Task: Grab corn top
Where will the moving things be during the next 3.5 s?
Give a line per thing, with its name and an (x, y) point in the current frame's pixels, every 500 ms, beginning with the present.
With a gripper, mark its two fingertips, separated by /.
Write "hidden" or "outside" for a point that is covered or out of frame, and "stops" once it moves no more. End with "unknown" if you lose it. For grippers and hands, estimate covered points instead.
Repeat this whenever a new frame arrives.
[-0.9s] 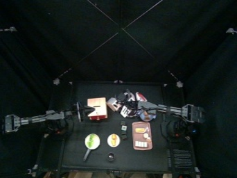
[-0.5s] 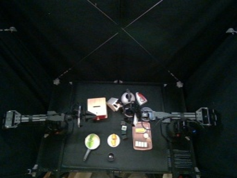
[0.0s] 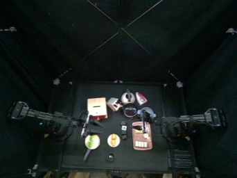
robot's left gripper: (102, 126)/(99, 134) (112, 127)/(112, 135) (113, 124)/(118, 131) (113, 130)/(120, 136) (112, 132)/(119, 137) (111, 135)/(118, 138) stops
robot's right gripper: (131, 128)/(131, 119) (140, 131)/(138, 123) (140, 131)/(140, 123) stops

